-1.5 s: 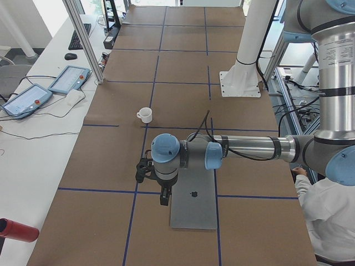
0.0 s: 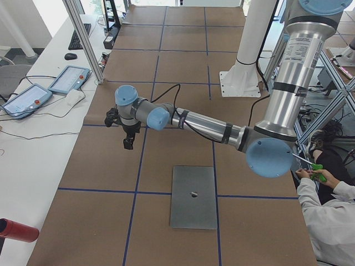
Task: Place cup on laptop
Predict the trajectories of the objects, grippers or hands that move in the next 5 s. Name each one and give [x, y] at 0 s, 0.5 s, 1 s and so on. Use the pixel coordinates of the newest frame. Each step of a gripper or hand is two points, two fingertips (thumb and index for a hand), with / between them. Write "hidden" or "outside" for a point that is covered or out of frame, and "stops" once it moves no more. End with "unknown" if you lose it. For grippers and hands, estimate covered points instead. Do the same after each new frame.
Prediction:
white cup: hidden [145, 115] [145, 115] [145, 115] [142, 114] [139, 114] [146, 135] [152, 156] [171, 175] [190, 193] [192, 192]
robot gripper: [128, 149]/[130, 144] [125, 132]/[127, 127] [130, 121]/[131, 116] [135, 122]/[136, 118] [133, 119]/[133, 117] [130, 116]/[130, 115] [134, 137]/[135, 135] [138, 158]/[139, 156] [157, 181]/[157, 178] [177, 201]/[178, 198] [180, 200]/[181, 198]
hand on the left: [308, 171]/[300, 170] [315, 177]/[309, 174] [316, 181]/[309, 179] [318, 181]/[315, 178] [316, 182]/[312, 178] [313, 183]/[307, 179] [314, 182]/[309, 178] [315, 181]/[311, 178] [315, 182]/[311, 178] [315, 183]/[312, 179] [318, 185]/[314, 181]
hand on the right: [312, 172]/[313, 176] [320, 176]/[320, 181] [323, 179]/[320, 184] [323, 178]/[321, 184] [323, 178]/[321, 183] [323, 178]/[320, 182] [324, 178]/[320, 182] [325, 177]/[321, 182] outside outside outside

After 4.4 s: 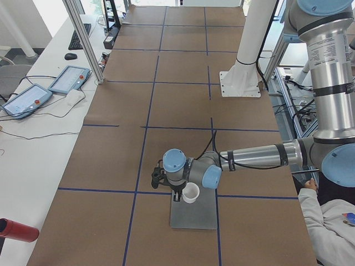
robot gripper: [177, 201]/[177, 198] [180, 200]/[180, 198] [181, 199]/[182, 196] [178, 196]/[179, 191] [175, 194]/[177, 188] [177, 198]/[178, 192] [178, 200]/[180, 194] [177, 200]/[179, 193] stops

